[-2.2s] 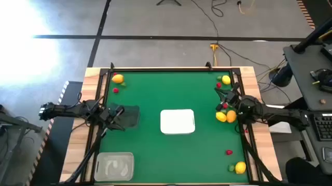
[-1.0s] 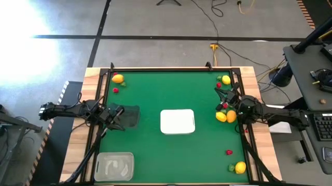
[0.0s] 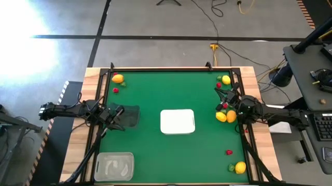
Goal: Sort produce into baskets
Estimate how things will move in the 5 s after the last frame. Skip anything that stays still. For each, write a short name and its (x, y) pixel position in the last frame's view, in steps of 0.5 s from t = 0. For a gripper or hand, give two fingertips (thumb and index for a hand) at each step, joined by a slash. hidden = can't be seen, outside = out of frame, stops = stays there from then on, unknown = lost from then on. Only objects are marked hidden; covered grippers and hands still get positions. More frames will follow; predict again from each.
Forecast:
yellow lemon: (221, 117) (221, 117) (221, 117) (221, 117) (221, 117) (221, 117) (221, 117) (222, 117) (222, 116) (211, 113) (187, 111)
robot's right gripper: (213, 90)/(213, 90) (213, 90)/(213, 90) (213, 90)/(213, 90) (208, 96)/(208, 96) (218, 104)/(218, 104) (220, 118)/(222, 113) (220, 119)/(224, 114) (219, 121)/(223, 116) (219, 120)/(223, 115) (206, 111)/(210, 107) (186, 120)/(187, 114)

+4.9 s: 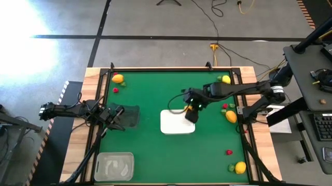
yellow lemon: (189, 109) (180, 120) (180, 122) (181, 122) (181, 123) (181, 123) (181, 123) (181, 123) (181, 123) (180, 122) (178, 121)
orange mango: (231, 116) (231, 116) (231, 116) (231, 116) (231, 116) (231, 116) (231, 116) (231, 117) (231, 117) (219, 111) (194, 107)
robot's right gripper: (187, 115)/(189, 110) (180, 126)/(181, 120) (179, 127)/(180, 119) (180, 127)/(181, 119) (202, 118)/(206, 107) (225, 120)/(233, 110) (228, 122)/(235, 112) (227, 122)/(233, 112) (228, 121)/(233, 113) (221, 109)/(225, 102) (182, 110)/(185, 102)

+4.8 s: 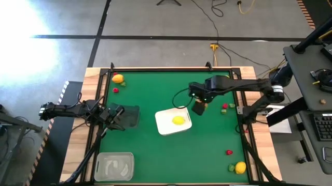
yellow lemon: (178, 120) (178, 121) (179, 122) (181, 122) (183, 121) (185, 121) stops
orange mango: (202, 102) (181, 114) (170, 122) (170, 122) (170, 121) stops
yellow lemon: (226, 80) (226, 80) (226, 80) (226, 80) (226, 80) (226, 80) (226, 80) (226, 80) (226, 80) (226, 79) (205, 80)
robot's right gripper: (195, 106)/(199, 99) (172, 120)/(172, 111) (167, 127)/(167, 117) (173, 122)/(173, 110) (185, 109)/(187, 98) (191, 114)/(194, 104) (210, 86)/(218, 80) (221, 83)/(229, 78) (221, 82)/(229, 77) (224, 83)/(229, 79) (205, 81)/(209, 76)

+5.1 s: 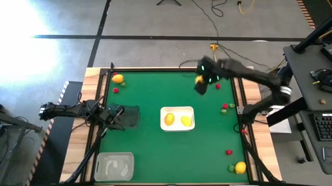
yellow lemon: (200, 80) (181, 109) (177, 115) stops
robot's right gripper: (196, 87)/(199, 82) (178, 114)/(180, 108) (176, 119)/(178, 112) (177, 121)/(179, 113) (189, 125)/(191, 114) (225, 157)/(231, 148) (239, 173)/(244, 161) (245, 176)/(246, 162) (242, 172)/(241, 159) (244, 173)/(241, 159) (241, 170)/(240, 158)

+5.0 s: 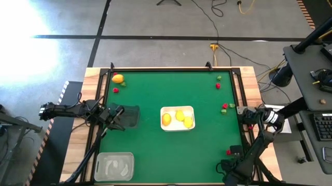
robot's left gripper: (125, 131)/(125, 131) (125, 131)/(125, 131) (125, 131)/(125, 131) (125, 131)/(125, 131) (125, 131)/(125, 131) (125, 131)/(125, 131) (125, 114)/(125, 115) (126, 99)/(126, 99) (118, 78)/(118, 78) (113, 75)/(120, 79) (112, 76)/(117, 84)
robot's right gripper: (241, 170)/(240, 158) (242, 163)/(242, 154) (201, 137)/(201, 128) (178, 122)/(179, 114) (173, 125)/(174, 117) (172, 126)/(173, 117) (173, 123)/(175, 112) (185, 121)/(190, 112) (186, 112)/(192, 106) (187, 116)/(193, 110) (186, 120)/(194, 111)

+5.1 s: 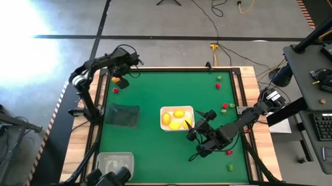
orange mango: (118, 79) (118, 79) (118, 78) (119, 78) (120, 76) (131, 73) (161, 86) (180, 113) (181, 117) stops
hand on the left: outside (98, 179)/(90, 171) (101, 175)/(95, 166) (103, 174)/(98, 166) (103, 175)/(96, 167) outside outside outside outside outside outside
robot's left gripper: (112, 77)/(116, 85) (113, 73)/(115, 81) (114, 77)/(115, 83) (117, 77)/(118, 83) (117, 75)/(118, 81) (130, 72)/(133, 76) (165, 88)/(166, 95) (181, 112)/(181, 119) (183, 114)/(183, 122) (182, 117)/(183, 125) (182, 116)/(183, 125)
robot's right gripper: (186, 120)/(194, 111) (185, 114)/(195, 104) (184, 110)/(194, 101) (184, 111)/(194, 101) (184, 110)/(194, 101) (184, 110)/(194, 101) (184, 113)/(193, 103) (192, 121)/(200, 109) stops

